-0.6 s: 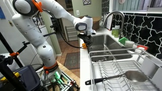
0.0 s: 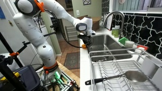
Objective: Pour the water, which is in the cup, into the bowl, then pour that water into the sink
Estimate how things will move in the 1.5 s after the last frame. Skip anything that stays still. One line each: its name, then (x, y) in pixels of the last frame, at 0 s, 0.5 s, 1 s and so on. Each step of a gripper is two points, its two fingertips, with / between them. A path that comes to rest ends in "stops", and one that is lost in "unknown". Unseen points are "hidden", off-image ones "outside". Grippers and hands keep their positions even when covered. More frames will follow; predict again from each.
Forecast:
gripper: (87, 48)/(87, 47) (88, 47)/(85, 46) (90, 44)/(84, 42) (89, 37)/(84, 35)

